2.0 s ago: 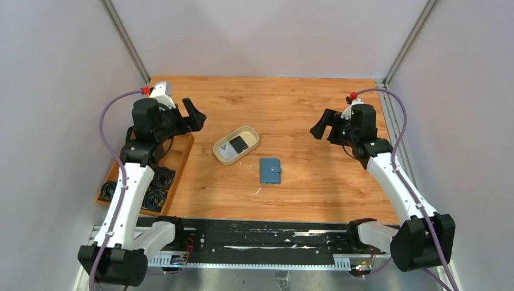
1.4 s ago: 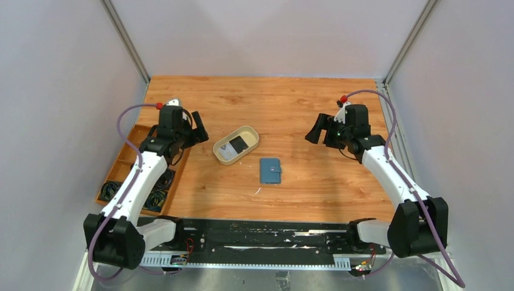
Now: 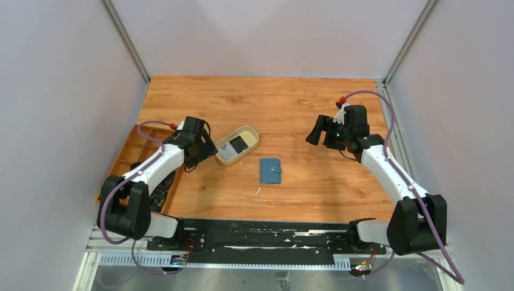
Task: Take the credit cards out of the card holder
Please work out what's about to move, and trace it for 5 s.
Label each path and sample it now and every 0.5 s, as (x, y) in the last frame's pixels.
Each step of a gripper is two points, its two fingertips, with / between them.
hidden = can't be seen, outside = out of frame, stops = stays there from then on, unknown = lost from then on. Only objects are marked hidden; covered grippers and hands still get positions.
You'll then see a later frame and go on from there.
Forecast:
beige oval tray: (236, 145) (236, 145) (240, 133) (244, 128) (249, 126) stops
robot's left gripper: (198, 162)/(214, 153) (210, 155)/(217, 151) (218, 143)/(218, 143) (223, 134)/(223, 134) (226, 128)/(229, 127) (221, 128)/(241, 123) (220, 118)/(240, 113) (226, 139)/(248, 136) (237, 163)/(257, 162) (245, 164)/(265, 162) (254, 163)/(273, 161)
robot's right gripper: (307, 139)/(325, 142) (307, 140)/(324, 143) (306, 142)/(324, 145) (292, 149)/(311, 146) (276, 163)/(291, 157) (270, 171)/(282, 165) (269, 170)/(277, 167) (270, 168)/(270, 168) (266, 171)/(266, 171) (269, 174)/(269, 174) (271, 167)/(271, 167)

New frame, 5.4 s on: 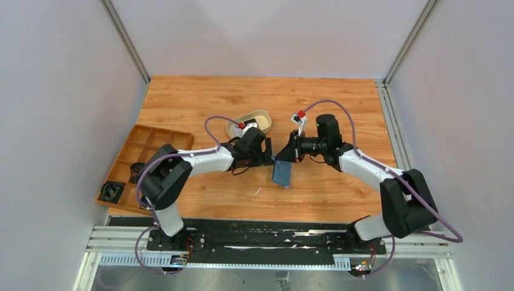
robot's left gripper: (254, 164)/(274, 162) (257, 169)/(276, 166) (259, 172)/(278, 169) (264, 182)/(278, 175) (263, 188)/(268, 183) (262, 186)/(268, 182) (266, 183)/(267, 183) (261, 184)/(265, 181) (263, 183)/(269, 178) stops
robot's right gripper: (275, 158)/(275, 158) (281, 162)/(281, 162) (299, 158)/(299, 158) (307, 166)/(307, 166) stops

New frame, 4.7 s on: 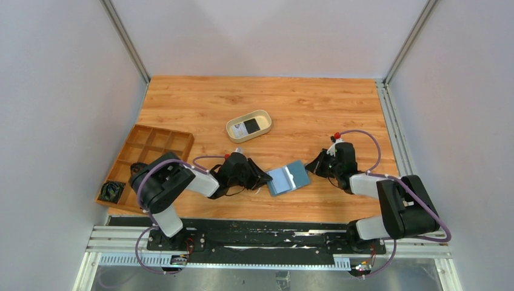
blue card holder: (288, 178) (286, 178) (285, 178) (285, 178) (287, 176) (287, 176) (287, 175) (286, 171) (285, 168) (279, 157) (277, 155)
robot's left gripper: (268, 182)/(272, 179) (265, 183)/(268, 179) (263, 182)/(266, 180) (265, 180)/(265, 180) (267, 171)/(267, 171) stops
robot's right gripper: (308, 166)/(308, 166) (307, 166)/(307, 166) (306, 165)/(306, 165) (305, 165)/(305, 165) (302, 151)/(318, 152) (279, 170)/(296, 165) (270, 175)/(286, 168) (269, 176)/(285, 168) (274, 175)/(291, 167) (280, 171)/(298, 164) (269, 175)/(284, 168)

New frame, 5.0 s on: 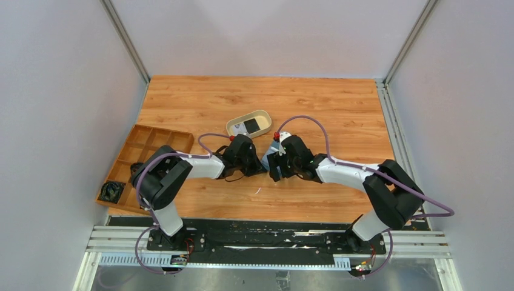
robot's left gripper: (266, 170)/(266, 170) (262, 169)/(262, 168) (261, 170)/(263, 169) (261, 170)/(263, 169) (260, 171)/(265, 168) (260, 172)/(264, 166) (254, 169)/(258, 165) (256, 168)/(258, 164) (258, 166)/(260, 163) (258, 165)/(260, 164) (260, 162)/(261, 161)
robot's right gripper: (271, 174)/(285, 167) (263, 174)/(276, 168) (289, 146)/(303, 145) (283, 150)/(294, 150) (284, 153)/(284, 153) stops

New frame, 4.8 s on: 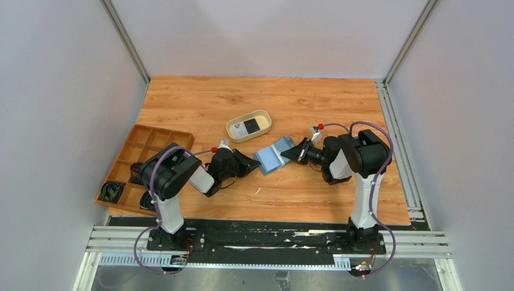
robot's right gripper: (281, 154)/(281, 154) (281, 153)/(281, 153) (281, 153)/(281, 153) (285, 149)/(293, 151) (268, 155)/(282, 149) (266, 168)/(280, 159) (267, 165)/(282, 157) (266, 166)/(281, 158) (265, 166)/(280, 158) (268, 164)/(283, 156) (272, 163)/(287, 154)

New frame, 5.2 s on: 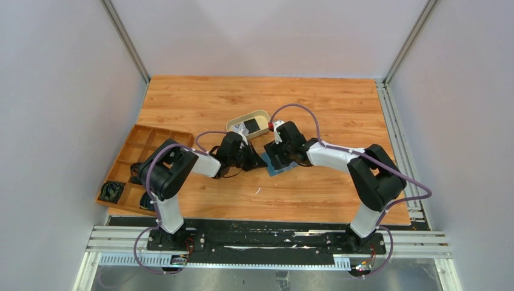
robot's right gripper: (274, 162)/(289, 153) (276, 157)/(293, 148) (279, 154)/(296, 145) (280, 158)/(297, 151) (276, 158)/(291, 152) (276, 157)/(291, 152) (278, 155)/(293, 151) (279, 153)/(294, 150) (279, 156)/(292, 154) (280, 157)/(291, 156) (274, 156)/(283, 156)

